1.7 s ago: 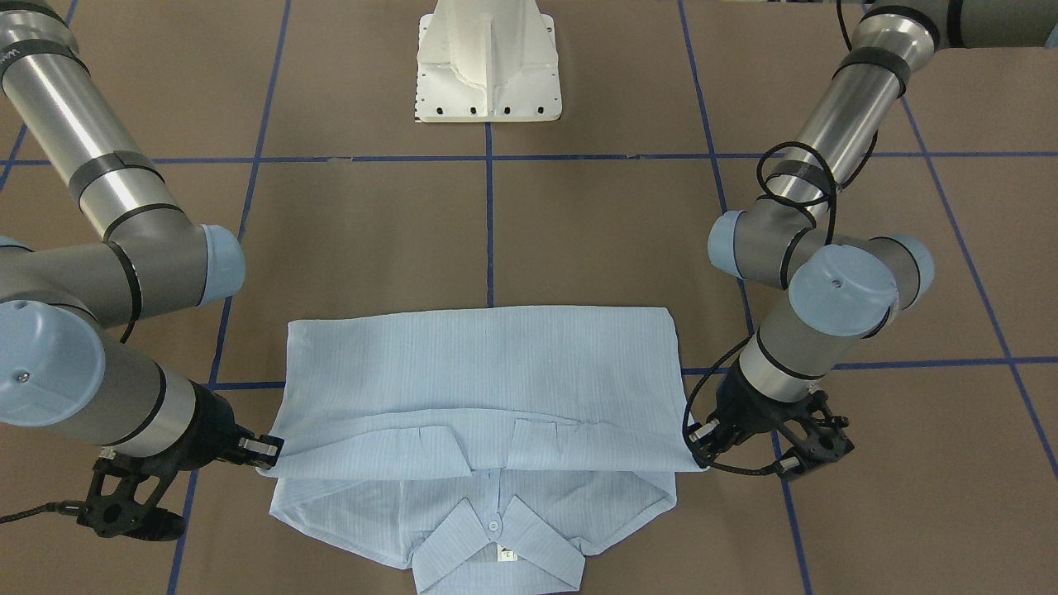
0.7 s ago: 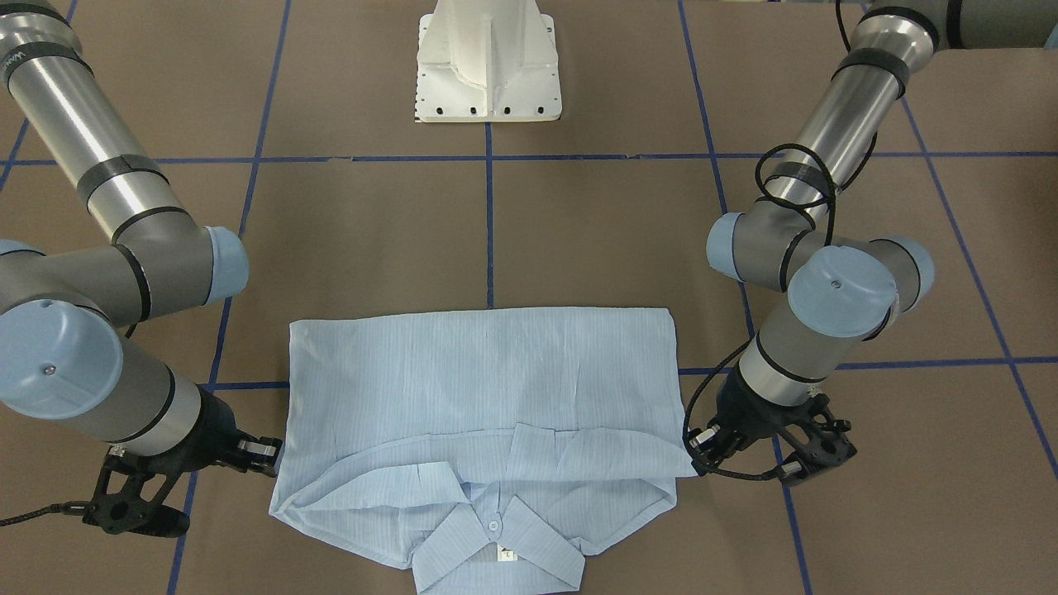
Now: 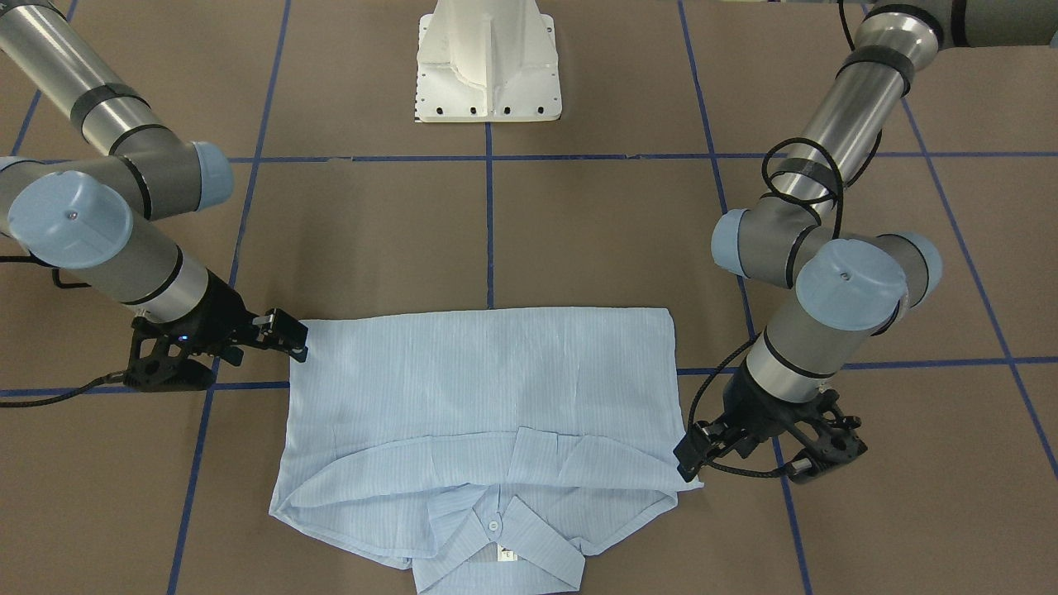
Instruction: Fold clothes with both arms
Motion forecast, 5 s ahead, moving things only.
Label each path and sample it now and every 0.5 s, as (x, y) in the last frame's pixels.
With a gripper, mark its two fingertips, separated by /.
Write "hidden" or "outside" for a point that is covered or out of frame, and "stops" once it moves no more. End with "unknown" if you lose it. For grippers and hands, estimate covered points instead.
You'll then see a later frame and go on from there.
light blue collared shirt: (481, 431) (481, 431) (481, 431) (481, 431) (446, 374) (405, 308) (364, 242) (354, 226) stops
robot's left gripper: (737, 455)/(684, 476) (735, 454)/(682, 474) (740, 452)/(688, 471) (741, 451)/(692, 471) (739, 452)/(693, 471) (736, 450)/(690, 470) (731, 445)/(685, 465) (713, 424)/(663, 441) (626, 347)/(573, 361) (558, 268)/(508, 282) (551, 246)/(507, 259)
robot's right gripper: (303, 361)/(243, 364) (327, 320)/(271, 325) (323, 327)/(284, 331) (302, 330)/(298, 331) (269, 280)/(269, 280) (251, 160)/(251, 160) (301, 61)/(301, 61) (334, 44)/(310, 55) (350, 84)/(301, 108) (306, 120)/(253, 142) (299, 123)/(245, 145)

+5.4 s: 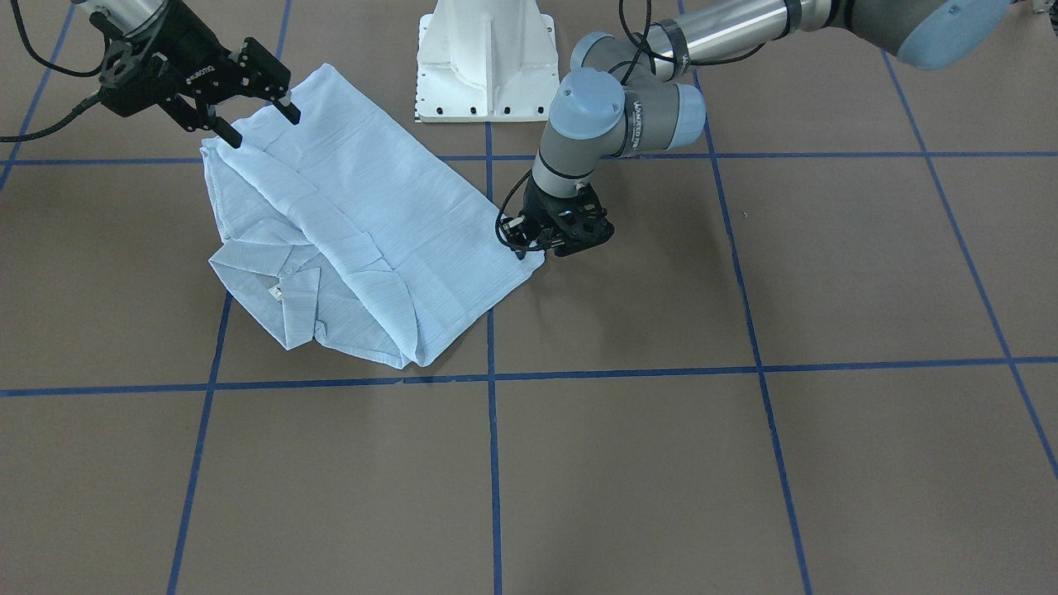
light blue collared shirt: (354, 228) (371, 237) (389, 246) (416, 274) (447, 310) (463, 339) stops
robot's left gripper: (542, 248)/(514, 257) (524, 244)/(524, 244) (554, 272)/(554, 272) (585, 352)/(585, 352) (589, 445)/(588, 445) (589, 476)/(589, 476) (604, 477)/(583, 485) (655, 427)/(599, 444) (681, 363)/(625, 374) (690, 336)/(635, 345) (688, 335)/(634, 343)
robot's right gripper: (298, 123)/(244, 145) (295, 124)/(241, 146) (293, 126)/(238, 148) (292, 126)/(238, 147) (295, 126)/(241, 147) (296, 128)/(242, 149) (303, 145)/(249, 164) (353, 178)/(298, 196) (418, 194)/(362, 208) (444, 199)/(390, 212) (439, 199)/(388, 213)

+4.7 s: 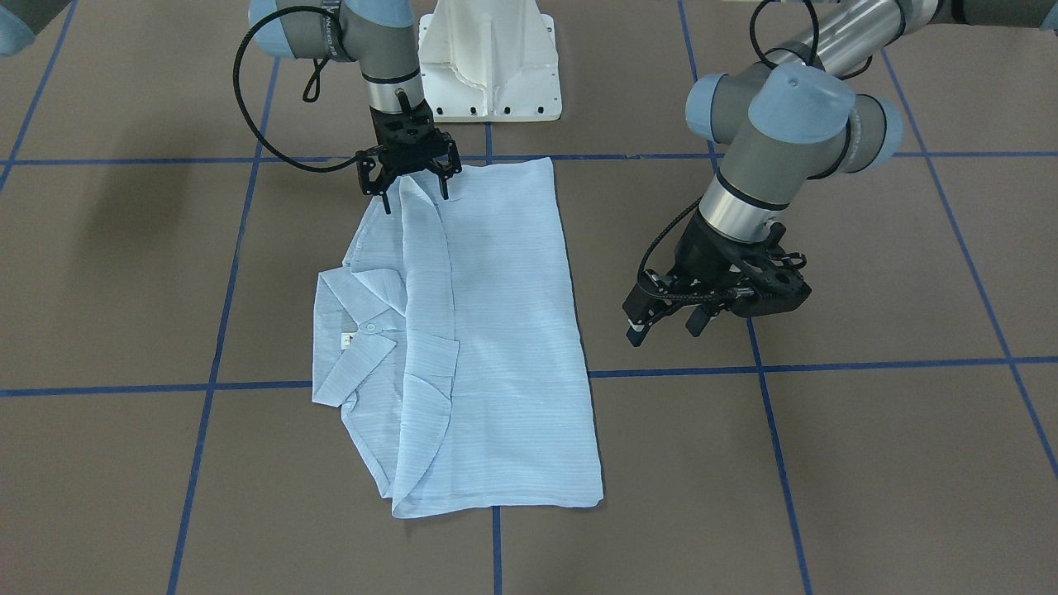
robot's left gripper: (688, 335)/(634, 343) (688, 335)/(634, 344) (688, 335)/(633, 344) (685, 334)/(630, 343) (673, 330)/(618, 338) (664, 325)/(610, 332) (664, 324)/(610, 330) (665, 324)/(610, 331) (663, 323)/(608, 330) (659, 323)/(605, 329) (651, 318)/(597, 325)
robot's right gripper: (443, 200)/(391, 213) (437, 199)/(386, 213) (434, 201)/(384, 215) (424, 207)/(374, 221) (373, 216)/(320, 227) (316, 208)/(258, 218) (388, 231)/(332, 246) (407, 255)/(353, 270) (396, 263)/(343, 278) (352, 291)/(295, 305) (311, 301)/(248, 318)

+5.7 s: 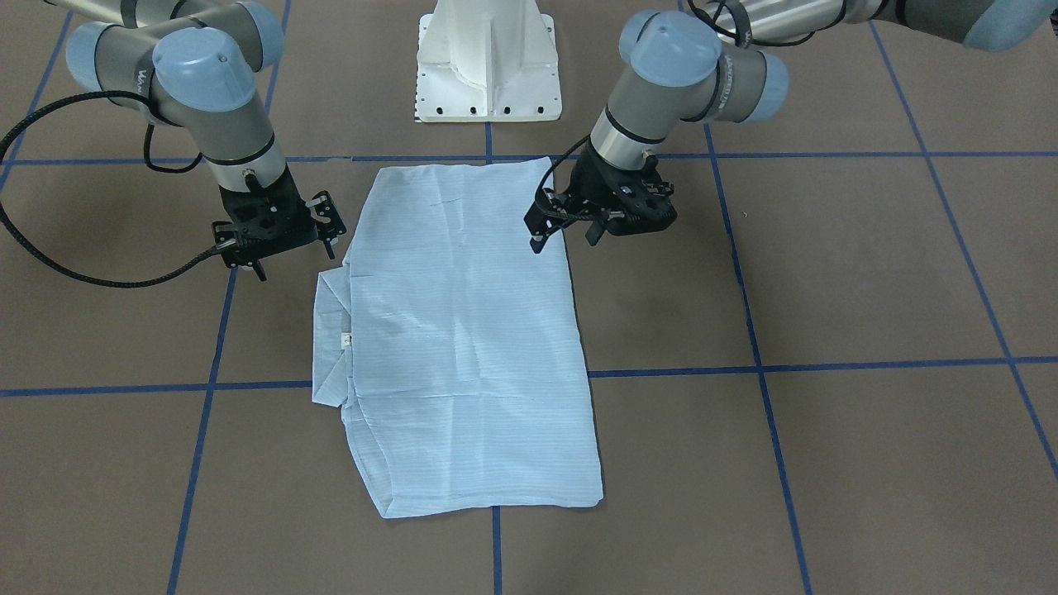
robot's left gripper: (588, 246)/(536, 252) (566, 183)/(519, 191) (560, 162)/(516, 169) (558, 166)/(520, 172) (552, 168)/(520, 173) (547, 169)/(523, 173) (543, 171)/(528, 173) (537, 175)/(536, 175) stops
robot's right gripper: (329, 257)/(267, 277) (334, 230)/(272, 246) (340, 222)/(278, 237) (342, 220)/(280, 235) (343, 220)/(280, 236) (342, 220)/(280, 235) (341, 220)/(279, 236) (346, 217)/(284, 232) (387, 199)/(330, 201) (417, 185)/(366, 174) (427, 174)/(381, 155)

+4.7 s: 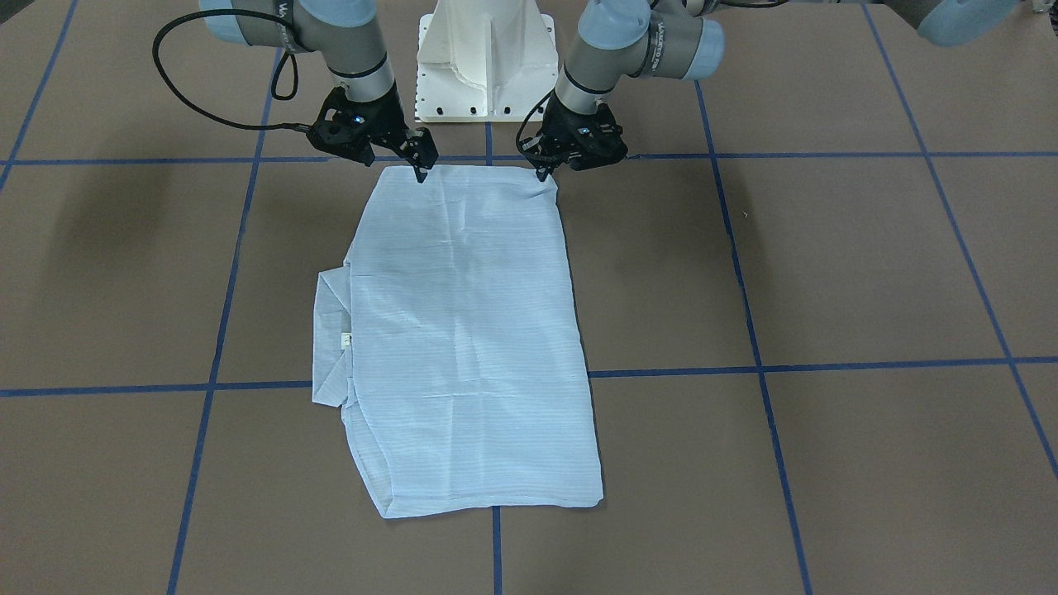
robot's right gripper: (422, 180)/(374, 165) (429, 177)/(385, 157) (428, 177)/(385, 157) (428, 180)/(385, 160) (429, 180)/(386, 160) (430, 179)/(386, 159) (433, 178)/(390, 158) (434, 179)/(390, 159) (429, 181)/(394, 165) (421, 181)/(402, 173) (418, 182)/(417, 182)

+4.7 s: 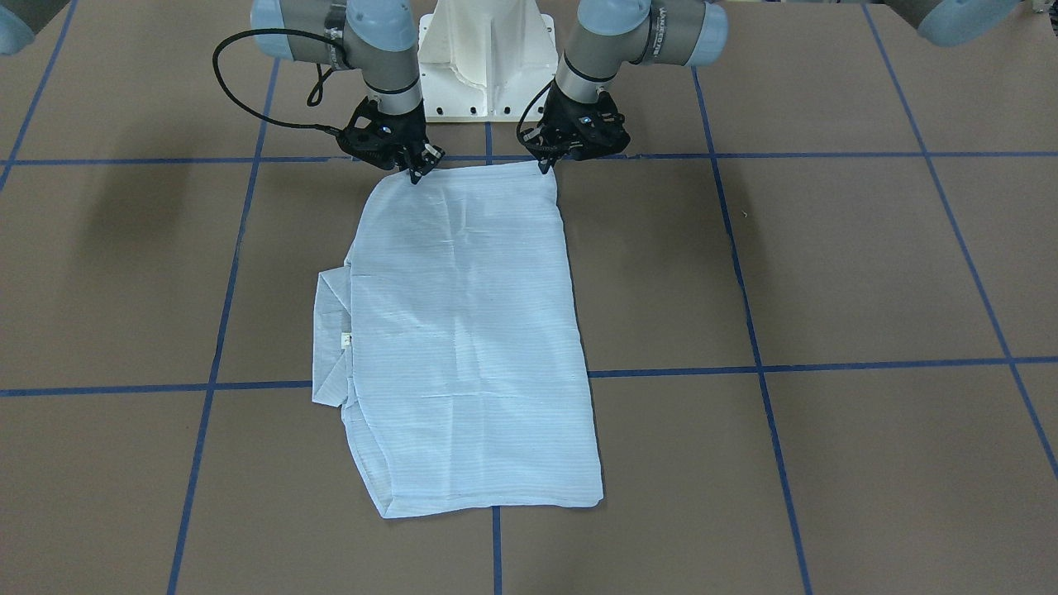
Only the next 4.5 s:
light blue collared shirt: (465, 342) (466, 331) (467, 320) (472, 277) (478, 224) (481, 250) (484, 277) (486, 300) (488, 306) (490, 312)
robot's left gripper: (542, 171)/(542, 171) (542, 170)/(541, 170) (540, 147)/(539, 147) (536, 93)/(535, 93) (546, 45)/(546, 45) (564, 140)/(564, 140) (575, 273)/(575, 273) (589, 321)/(588, 321) (586, 330)/(585, 330) (606, 334)/(579, 340)
robot's right gripper: (418, 182)/(406, 177) (421, 181)/(420, 180) (428, 156)/(428, 156) (436, 97)/(435, 97) (433, 75)/(433, 75) (430, 158)/(429, 158) (425, 260)/(424, 260) (441, 326)/(440, 326) (436, 345)/(436, 345) (447, 352)/(420, 347)

